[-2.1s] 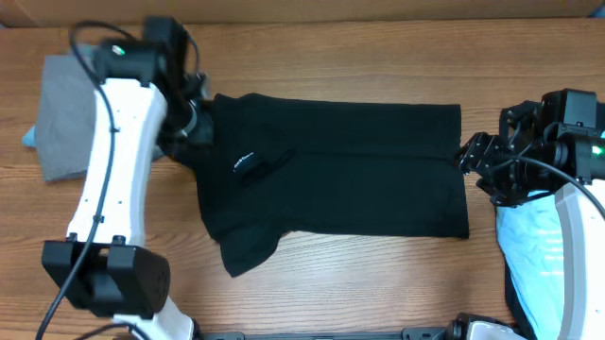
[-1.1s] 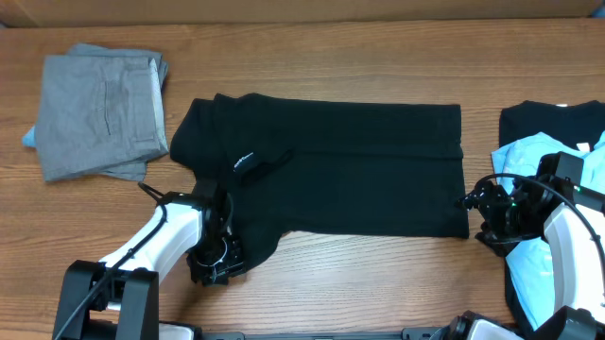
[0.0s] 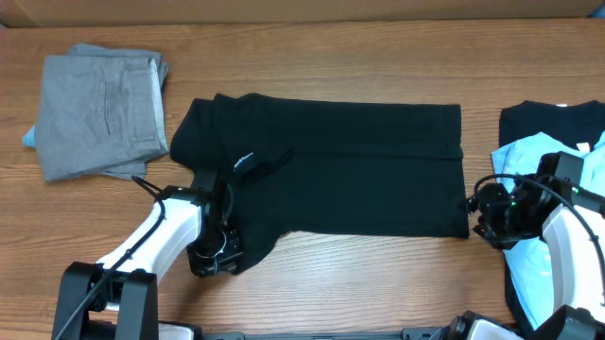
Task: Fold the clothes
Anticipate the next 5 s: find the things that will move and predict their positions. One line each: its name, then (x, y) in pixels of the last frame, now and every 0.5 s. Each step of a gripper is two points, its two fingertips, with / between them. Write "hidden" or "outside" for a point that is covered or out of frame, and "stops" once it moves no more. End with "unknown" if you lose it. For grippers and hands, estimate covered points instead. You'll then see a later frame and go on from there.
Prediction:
black t-shirt: (320, 171) (319, 173) (318, 176) (319, 175) (324, 161) (327, 151) stops
robot's left gripper: (232, 269)/(232, 269) (233, 267)/(233, 267) (226, 250)/(227, 250) (213, 249)/(213, 249) (229, 151)/(229, 151) (235, 108)/(235, 108) (239, 96)/(239, 96) (227, 98)/(242, 94) (229, 106)/(241, 105) (264, 124)/(278, 127) (289, 144)/(293, 145)
robot's right gripper: (459, 206)/(473, 227) (450, 222)/(462, 242) (450, 243)/(451, 243) (458, 245)/(458, 245) (463, 201)/(463, 201) (472, 162)/(473, 163) (462, 140)/(468, 166) (447, 166)/(460, 189) (444, 174)/(456, 190) (449, 145)/(459, 158) (427, 143)/(437, 155)

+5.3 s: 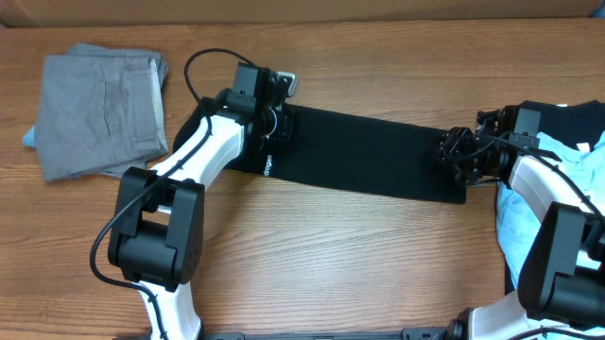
black t-shirt: (323, 149) (323, 149) (323, 149) (327, 149) (335, 150) (343, 150) (341, 150) (323, 150) (309, 149) stops
robot's left gripper: (290, 120)/(297, 121) (281, 137)/(295, 138) (244, 100)/(266, 100) (221, 115)/(251, 114) stops
robot's right gripper: (428, 143)/(439, 155) (436, 147)/(447, 158) (470, 149)/(481, 168) (454, 162)/(472, 180) (441, 171)/(446, 174) (475, 171)/(477, 173) (428, 152)/(429, 152) (373, 150)/(374, 150) (363, 146)/(366, 147) (349, 152)/(356, 155) (356, 151)/(365, 154)

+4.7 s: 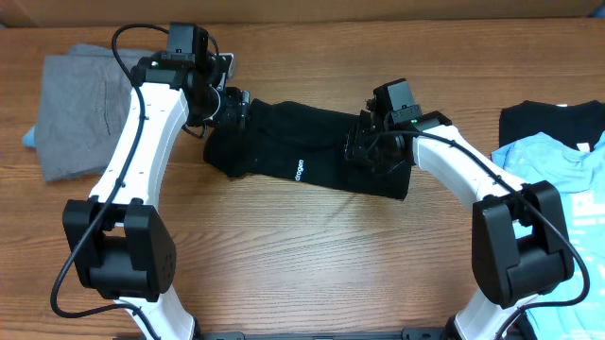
black t-shirt: (309, 149) (309, 149) (309, 149) (309, 149) (309, 149) (309, 149) (309, 149) (309, 149) (314, 150) (326, 151) (288, 155)
robot's left gripper: (219, 117)/(250, 117) (218, 118)/(250, 117) (218, 120)/(250, 120) (218, 122)/(250, 122) (217, 122)/(250, 122) (217, 124)/(250, 124) (190, 133)/(231, 127) (209, 148)/(245, 139) (242, 134)/(274, 129) (279, 137)/(281, 136) (234, 148)/(235, 148)
robot's right gripper: (341, 148)/(361, 154) (363, 148)/(370, 151) (332, 167)/(334, 167) (377, 160)/(379, 160) (332, 166)/(334, 166) (386, 119)/(392, 122) (326, 156)/(332, 157) (329, 167)/(335, 168) (329, 167)/(335, 168) (330, 168)/(334, 169) (339, 172)/(342, 172)

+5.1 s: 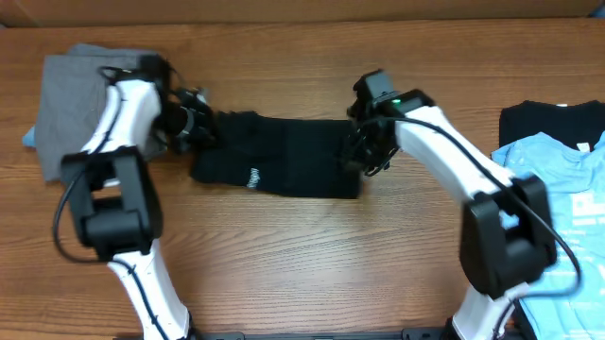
black t-shirt: (278, 156) (282, 152) (290, 158) (281, 158) (281, 158) (281, 158) (281, 158) (290, 159) (315, 162) (324, 163) (324, 163)
robot's left gripper: (218, 141)/(219, 140) (255, 131)/(256, 131) (281, 154)/(284, 154) (236, 144)/(239, 144) (269, 145)/(274, 146) (265, 147)/(309, 151) (238, 124)/(251, 124) (261, 155)/(261, 155) (310, 157)/(310, 157) (326, 139)/(326, 139) (272, 121)/(284, 117)
robot's right gripper: (340, 162)/(344, 163) (344, 156)/(348, 156) (347, 157)/(352, 158) (347, 156)/(353, 157) (349, 159)/(354, 160) (351, 160)/(357, 161) (351, 160)/(357, 161) (351, 160)/(357, 161) (352, 160)/(358, 161) (366, 155)/(374, 157) (319, 176)/(339, 172)

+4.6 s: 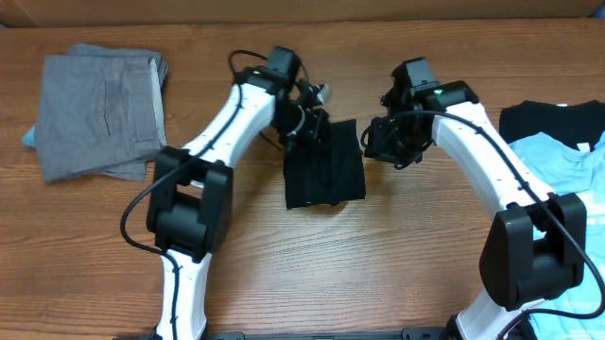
black t-shirt: (324, 163) (324, 163) (324, 163) (336, 165) (342, 165) (344, 165) (354, 167) (356, 168) (357, 168) (357, 168) (362, 170)
robot's left gripper: (331, 146)/(331, 146) (255, 121)/(264, 118) (257, 149)/(266, 147) (302, 160)/(302, 160) (334, 151)/(334, 151) (367, 155)/(372, 156) (315, 142)/(321, 139) (308, 172)/(315, 172) (286, 185)/(294, 186) (277, 152)/(310, 146) (304, 178)/(335, 166)
robot's right gripper: (364, 156)/(375, 158) (312, 179)/(332, 173) (311, 179)/(332, 171) (343, 160)/(365, 157) (376, 141)/(399, 143) (387, 137)/(412, 141) (367, 157)/(389, 157) (384, 169)/(392, 170) (387, 168)/(395, 170) (368, 162)/(374, 163) (363, 177)/(369, 180)

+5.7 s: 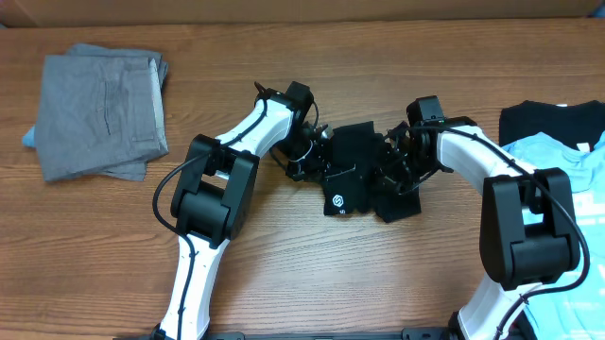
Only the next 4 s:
black t-shirt: (369, 172) (328, 149) (282, 123) (207, 80) (123, 64) (122, 91) stops
robot's left gripper: (334, 183)/(334, 183) (287, 140)/(287, 140) (261, 128)/(261, 128) (192, 67)/(192, 67) (90, 65)/(93, 63) (86, 136)/(111, 108) (74, 149)/(103, 115) (68, 136)/(105, 105) (107, 130)/(162, 119)
robot's right gripper: (366, 183)/(371, 186) (379, 145)/(385, 147) (378, 150)/(391, 155) (378, 150)/(391, 155) (378, 153)/(392, 158) (379, 157)/(392, 162) (379, 158)/(393, 163) (379, 158)/(393, 164) (377, 153)/(393, 159)

